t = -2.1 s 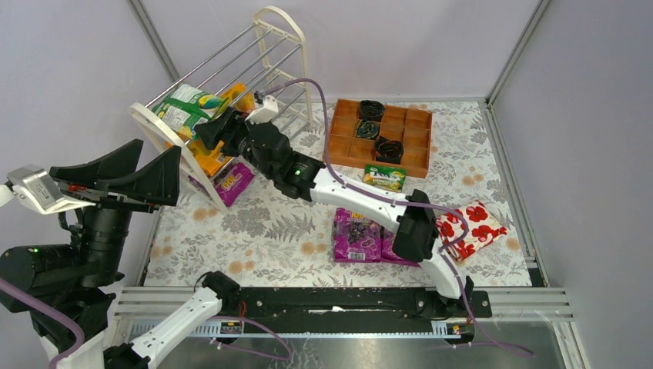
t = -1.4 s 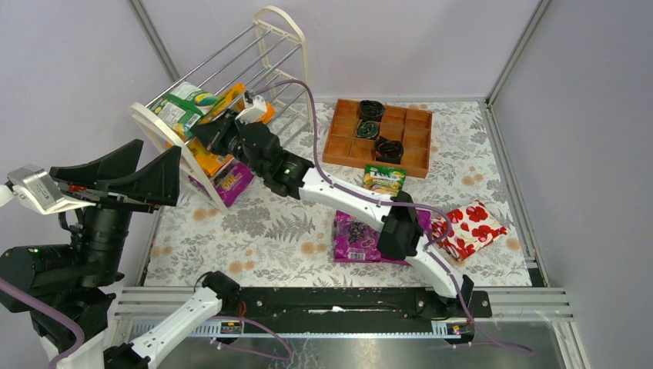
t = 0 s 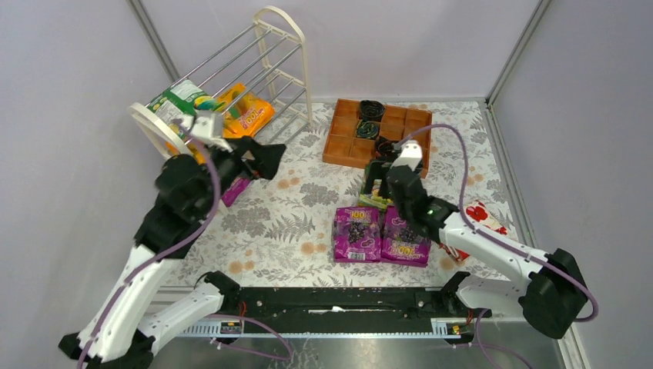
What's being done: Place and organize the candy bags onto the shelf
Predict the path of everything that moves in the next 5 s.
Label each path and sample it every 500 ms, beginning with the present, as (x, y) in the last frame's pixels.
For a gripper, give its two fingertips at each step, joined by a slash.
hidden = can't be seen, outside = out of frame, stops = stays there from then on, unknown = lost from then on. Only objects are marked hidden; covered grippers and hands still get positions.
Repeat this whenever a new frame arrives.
green and yellow candy bag: (382, 188) (382, 188) (380, 188) (342, 190) (313, 188) (313, 188) (313, 189) (314, 189) (318, 188) (320, 187) (320, 182)
robot's left gripper: (254, 138)/(285, 144) (287, 152)/(313, 159) (281, 160)/(308, 168) (278, 159)/(306, 168) (286, 185)/(311, 191) (295, 219)/(312, 219) (297, 208)/(316, 211) (308, 209)/(310, 210) (323, 207)/(323, 207) (331, 206)/(331, 206) (315, 190)/(337, 193)
robot's right gripper: (368, 175)/(397, 176) (388, 178)/(411, 187) (383, 176)/(398, 189) (338, 183)/(350, 197) (317, 174)/(335, 181) (332, 187)/(349, 193) (338, 190)/(353, 195) (341, 186)/(354, 193) (332, 181)/(344, 193) (320, 184)/(329, 195) (324, 187)/(326, 190)

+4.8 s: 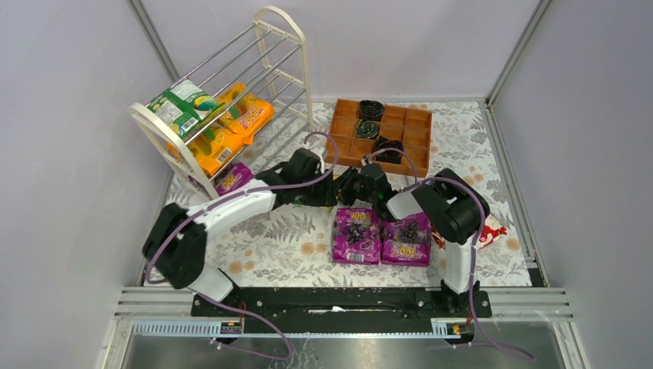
green and yellow candy bag: (318, 187) (322, 172) (285, 56) (244, 65) (243, 68) (240, 71) (237, 74) (225, 79) stops
robot's left gripper: (323, 201)/(336, 202) (285, 152)/(313, 162) (191, 131)/(224, 145) (173, 147)/(208, 157) (187, 146)/(222, 156) (197, 145)/(232, 155) (200, 147)/(234, 156) (203, 148)/(237, 157) (209, 148)/(242, 157) (229, 154)/(260, 162) (312, 221)/(334, 222)
robot's right gripper: (322, 187)/(325, 191) (325, 172)/(327, 175) (295, 63)/(297, 66) (247, 67)/(251, 68) (244, 64)/(268, 71) (261, 71)/(275, 78) (253, 77)/(253, 77) (246, 84)/(246, 85) (245, 78)/(251, 81) (286, 128)/(307, 129) (357, 208)/(381, 205)

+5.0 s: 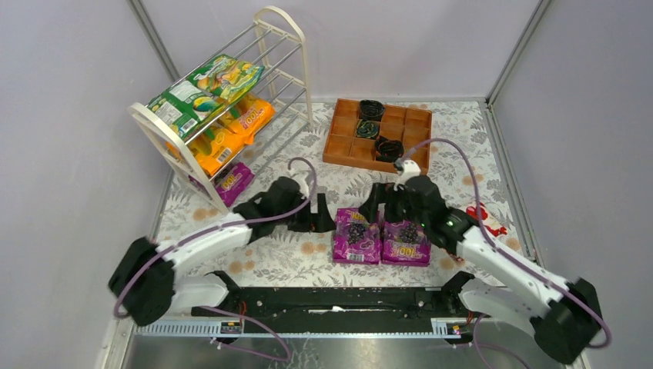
purple candy bag: (357, 235) (357, 235) (349, 230) (329, 214) (324, 190) (327, 163) (324, 147) (324, 136) (328, 138) (332, 143) (326, 155)
robot's left gripper: (313, 225)/(335, 225) (333, 219)/(350, 217) (342, 211)/(343, 211) (316, 192)/(316, 192) (313, 176)/(313, 176) (314, 143)/(314, 143) (307, 134)/(307, 134) (300, 131)/(300, 131) (302, 133)/(302, 133) (304, 150)/(299, 140) (241, 162)/(262, 156)
robot's right gripper: (360, 209)/(384, 206) (376, 219)/(400, 216) (369, 226)/(392, 223) (339, 221)/(354, 226) (316, 216)/(323, 226) (320, 190)/(320, 197) (316, 164)/(315, 167) (331, 152)/(330, 151) (335, 155)/(335, 154) (341, 155)/(341, 155) (335, 166)/(336, 169)

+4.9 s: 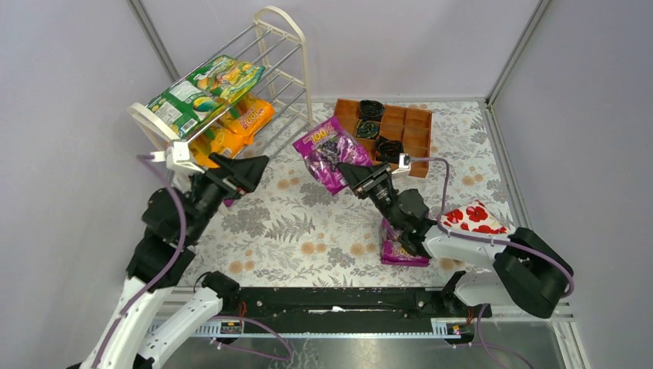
purple candy bag: (332, 154) (287, 160) (265, 147) (258, 147) stops
purple candy bag: (406, 236) (406, 236) (406, 236) (406, 236) (406, 236) (406, 236) (406, 236) (406, 236) (406, 236) (404, 236) (368, 224)
robot's left gripper: (248, 162)/(267, 155) (222, 159)/(250, 162) (217, 167)/(247, 173) (222, 171)/(251, 177) (221, 170)/(250, 177) (226, 170)/(255, 176) (238, 170)/(267, 174) (313, 191)/(333, 193) (372, 219)/(392, 219) (389, 217)/(396, 217) (348, 208)/(348, 208)
robot's right gripper: (338, 163)/(339, 165) (293, 161)/(296, 164) (265, 142)/(267, 144) (256, 141)/(257, 142) (255, 143)/(256, 145) (255, 150)/(264, 162) (285, 194)/(302, 200) (373, 208)/(398, 204) (405, 213)/(432, 212) (412, 215)/(438, 214) (378, 223)/(403, 224)

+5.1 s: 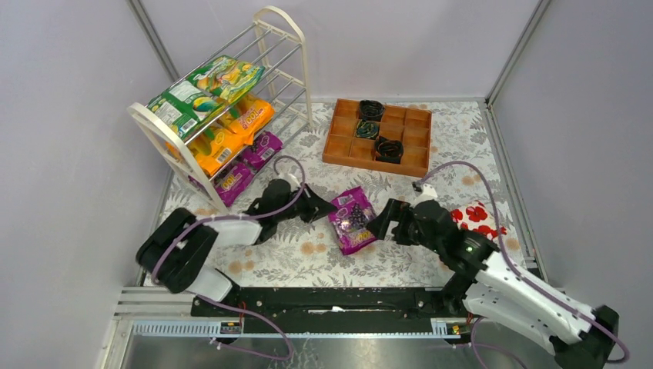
purple candy bag: (354, 220) (341, 212) (346, 175) (341, 158) (338, 147) (335, 144) (325, 138) (310, 128) (294, 118) (284, 113) (282, 114)
robot's left gripper: (337, 207)/(337, 207) (327, 197)/(327, 197) (329, 160)/(329, 160) (317, 147)/(317, 147) (311, 147)/(311, 147) (310, 155)/(296, 149) (276, 168)/(292, 163) (247, 160)/(273, 167) (244, 166)/(272, 176) stops
robot's right gripper: (368, 226)/(391, 230) (354, 229)/(366, 242) (339, 200)/(340, 206) (338, 172)/(336, 169) (342, 166)/(341, 164) (343, 156)/(342, 157) (339, 145)/(340, 147) (320, 138)/(321, 141) (301, 119)/(303, 122) (287, 110)/(288, 112) (284, 114)/(292, 125)

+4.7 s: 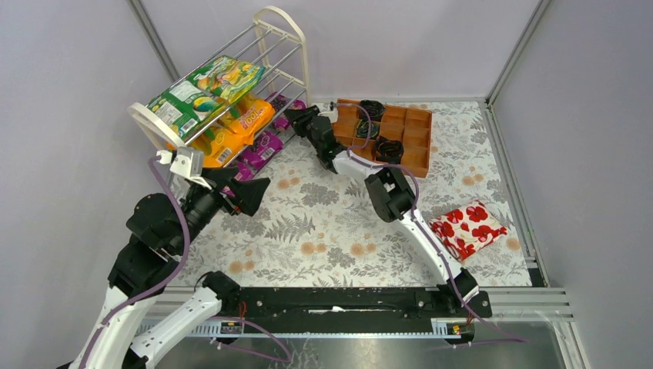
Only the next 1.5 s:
robot's left gripper: (240, 167)/(269, 177) (240, 167)/(269, 176) (234, 141)/(266, 147) (221, 105)/(253, 112)
robot's right gripper: (285, 110)/(287, 114) (290, 121)/(303, 136) (337, 153)/(360, 151) (440, 160)/(471, 150)

